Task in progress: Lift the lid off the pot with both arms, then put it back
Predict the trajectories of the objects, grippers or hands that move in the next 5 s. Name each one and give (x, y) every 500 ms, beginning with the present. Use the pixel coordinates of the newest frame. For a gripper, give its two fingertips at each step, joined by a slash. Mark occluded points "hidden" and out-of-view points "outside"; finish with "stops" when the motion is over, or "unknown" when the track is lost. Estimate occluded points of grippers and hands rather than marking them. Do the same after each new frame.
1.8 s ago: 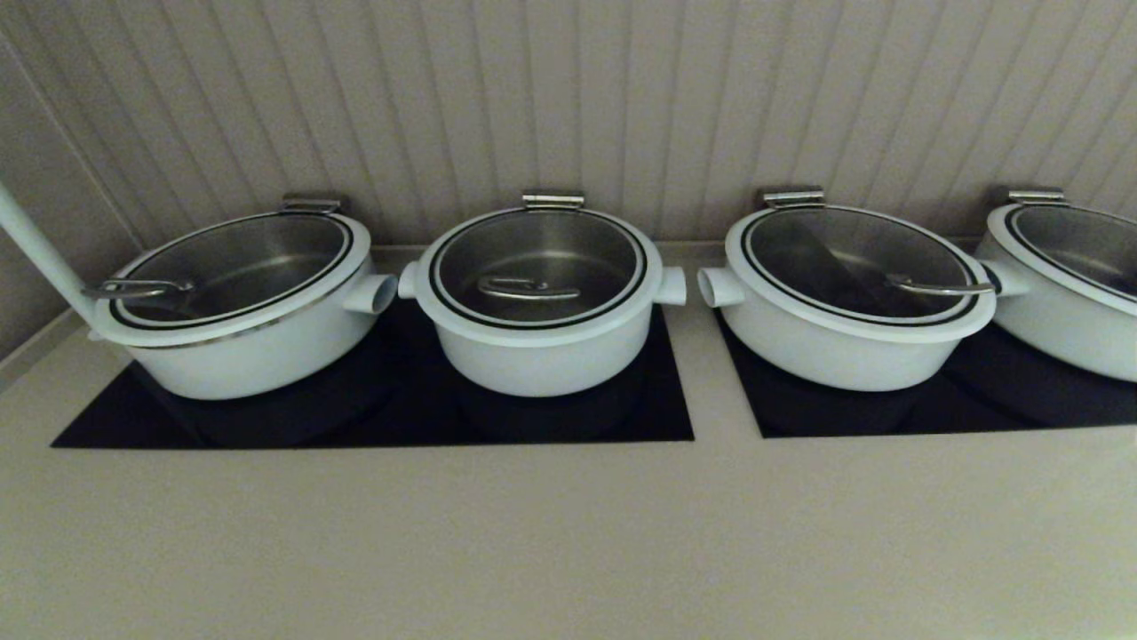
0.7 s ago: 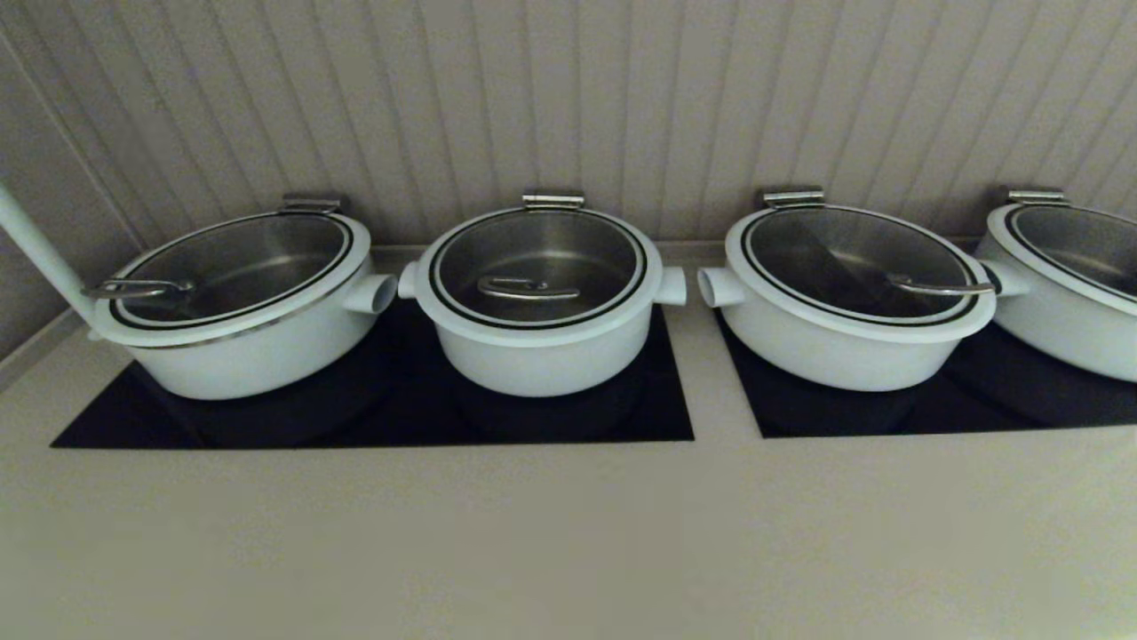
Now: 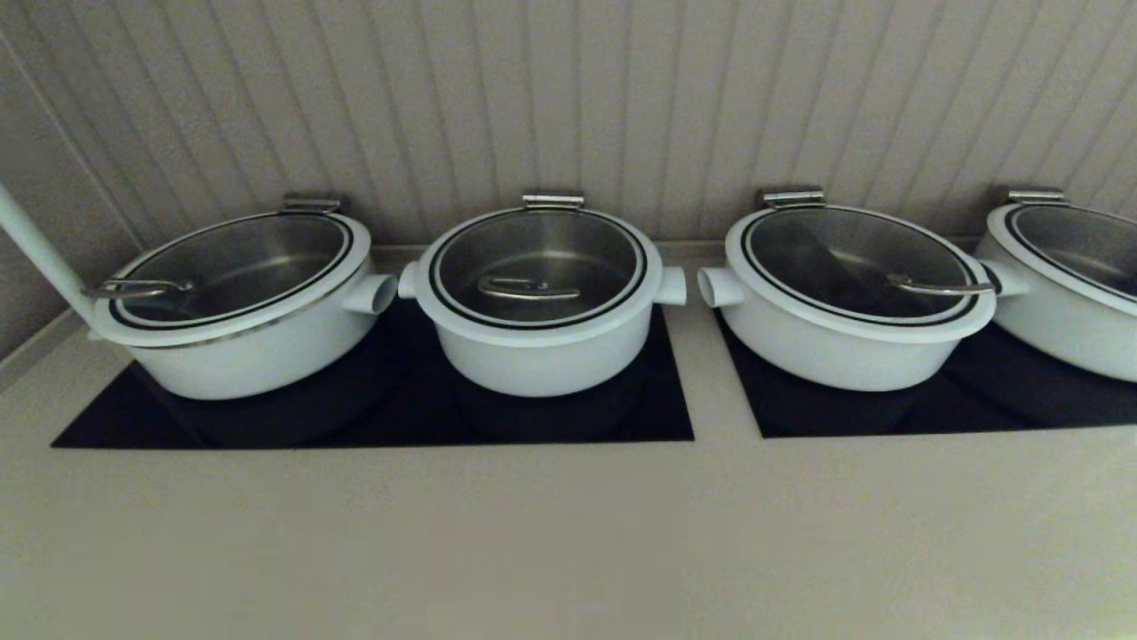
robot's left gripper: outside outside outside outside (53, 427)/(57, 430) (230, 394)/(233, 398) (326, 359)/(328, 362) (391, 349)/(393, 352) (458, 339)/(459, 342) (474, 325)/(475, 328) (498, 340)/(500, 343)

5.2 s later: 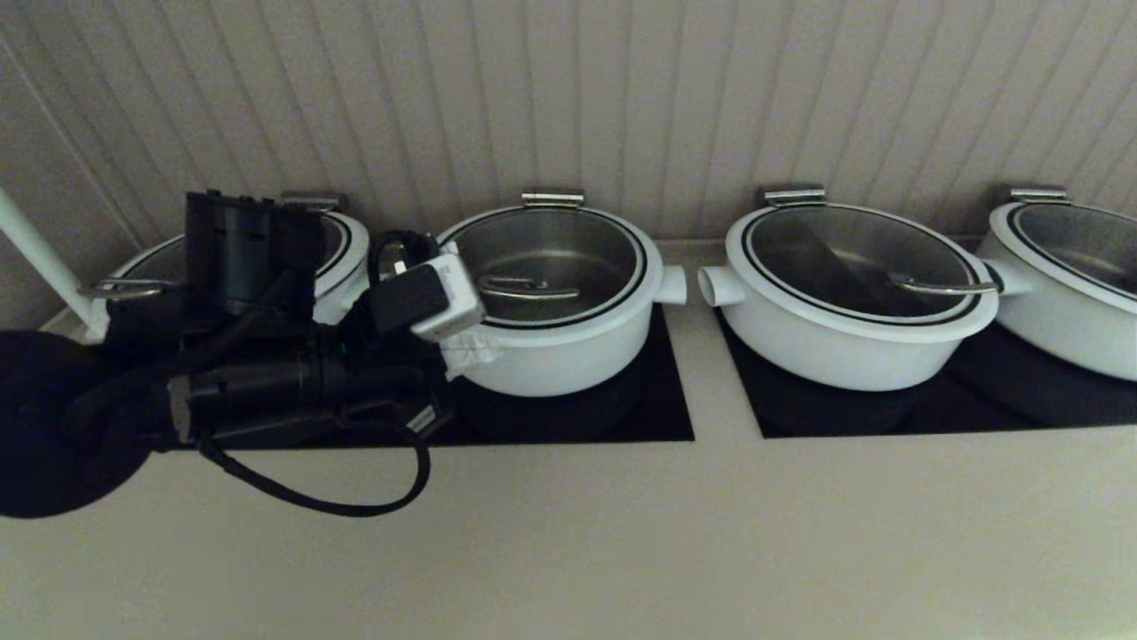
glass pot lid with white rim: (538, 272) (538, 272) (538, 272) (538, 272) (538, 272) (538, 272) (538, 270) (538, 263) (538, 258) (537, 253) (537, 248)
robot's left gripper: (502, 346)/(504, 349) (516, 332)/(518, 335) (524, 328)/(525, 330) (525, 323)/(527, 326) (514, 319)/(516, 322) (508, 296)/(510, 298) (509, 296)/(511, 299) (504, 273)/(506, 276) (500, 263)/(502, 266) (499, 251)/(501, 253) (503, 240)/(505, 243)

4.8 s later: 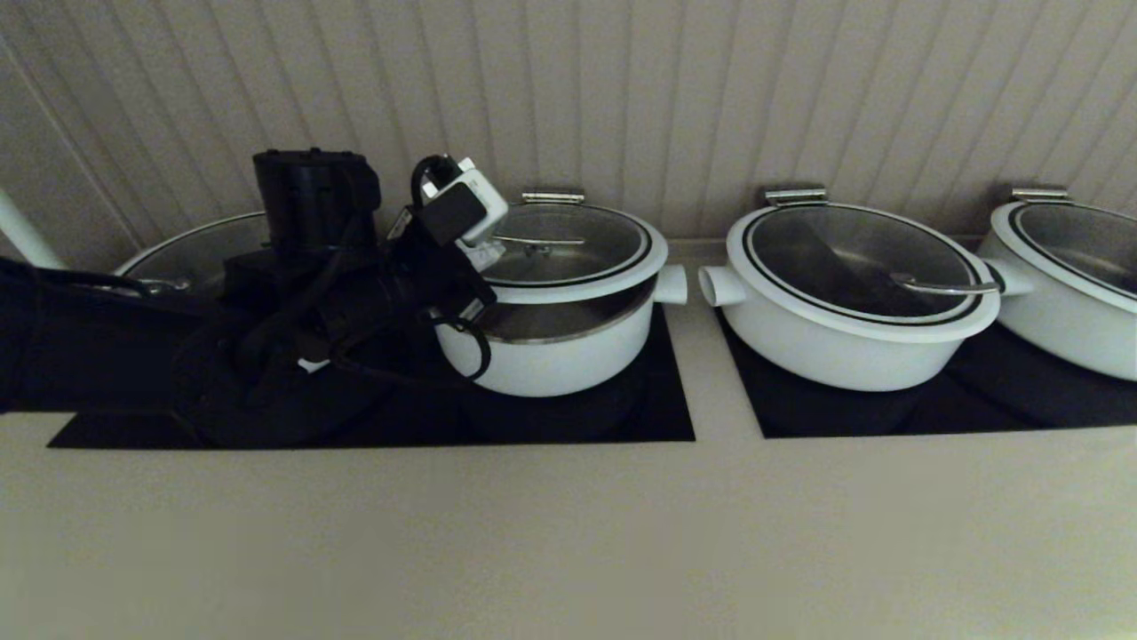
robot's left gripper: (503, 242)/(505, 244) (503, 228)/(505, 230) (502, 215)/(504, 217) (501, 204)/(503, 206) (500, 205)/(502, 207) (489, 224)/(491, 226) (490, 232)/(492, 235) stops
robot's right gripper: outside outside outside outside outside outside outside outside outside (1059, 521)/(1063, 518) (876, 443)/(877, 439)

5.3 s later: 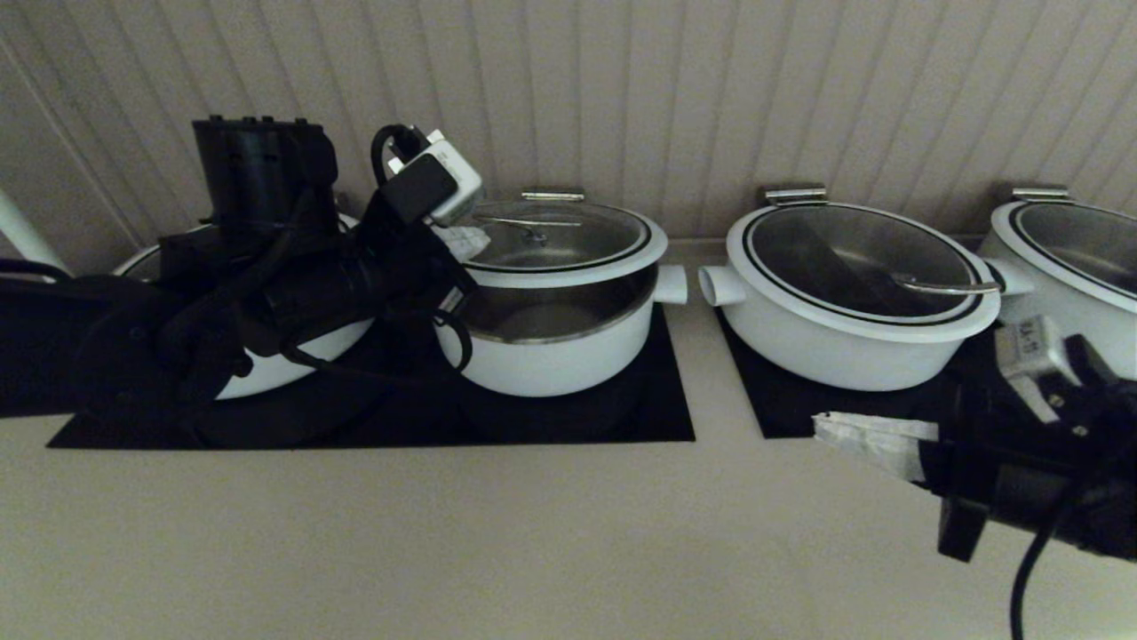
robot's left gripper: (487, 234)/(489, 236) (487, 234)/(489, 236) (487, 235)/(489, 237) (488, 246)/(490, 248) (482, 240)/(484, 243) (436, 237)/(439, 239) (379, 238)/(381, 240) (353, 326)/(356, 328) (419, 337)/(422, 338) (464, 309)/(466, 311) (476, 289)/(479, 290)
robot's right gripper: (809, 417)/(810, 414) (717, 370)/(718, 367) (665, 326)/(666, 323) (642, 304)/(643, 302) (625, 272)/(627, 270) (620, 270)/(621, 268) (618, 243)/(620, 241) stops

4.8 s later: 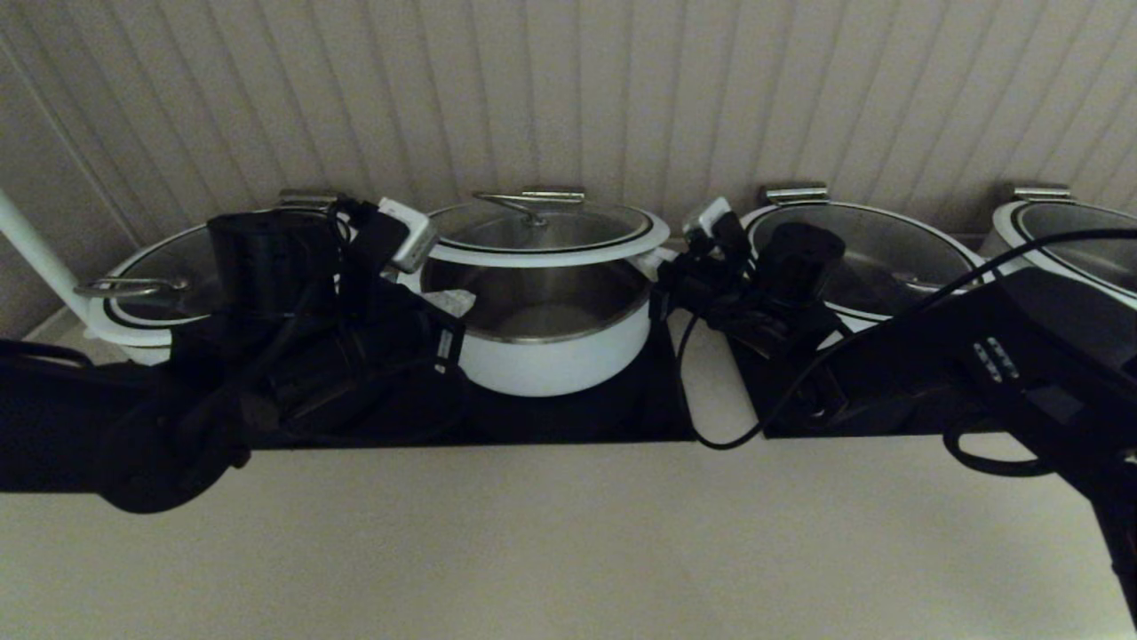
robot's left gripper: (473, 296)/(475, 297) (480, 282)/(482, 283) (482, 277)/(484, 278) (484, 267)/(487, 268) (482, 263)/(485, 264) (481, 259)/(484, 260) (481, 258)/(484, 259) (480, 257)/(483, 258) (480, 256)/(483, 257) (479, 254)/(482, 255) (477, 247)/(480, 248)
robot's right gripper: (618, 236)/(620, 235) (622, 246)/(624, 244) (645, 284)/(647, 282) (723, 306)/(725, 304) (939, 430)/(942, 429) (1087, 584)/(1091, 582) outside outside outside outside outside

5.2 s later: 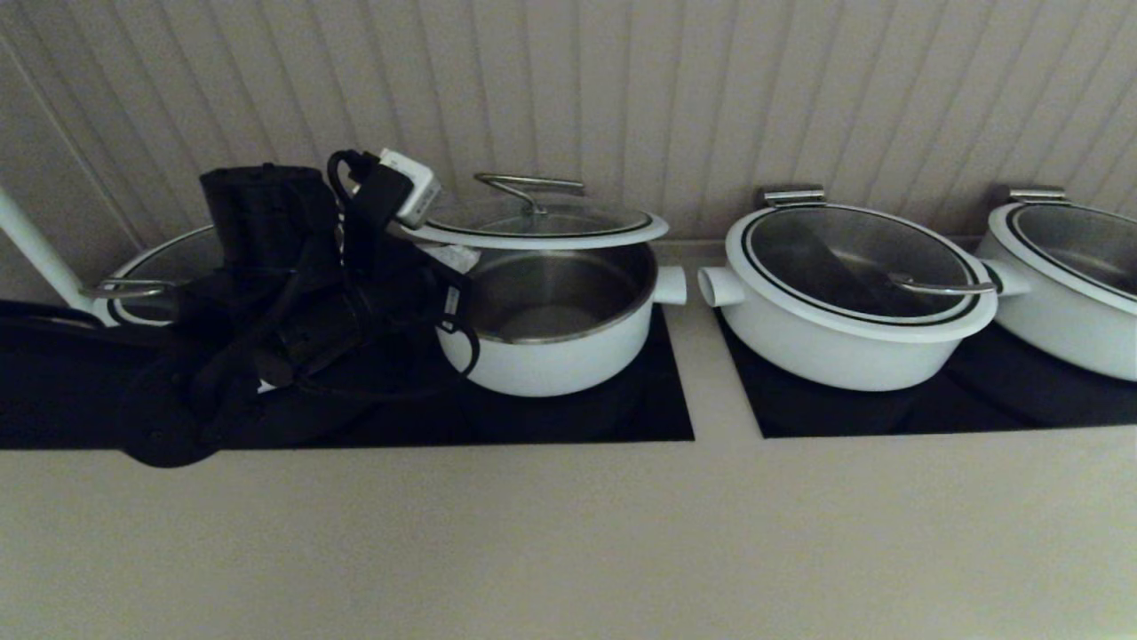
robot's left gripper: (477, 247)/(479, 248) (477, 248)/(479, 249) (478, 249)/(480, 251) (478, 248)/(480, 249) (478, 248)/(481, 249) (474, 233)/(476, 234) (470, 216)/(472, 217) (466, 185)/(468, 187) (463, 166)/(466, 168) (446, 264)/(448, 266) (439, 322)/(441, 324)

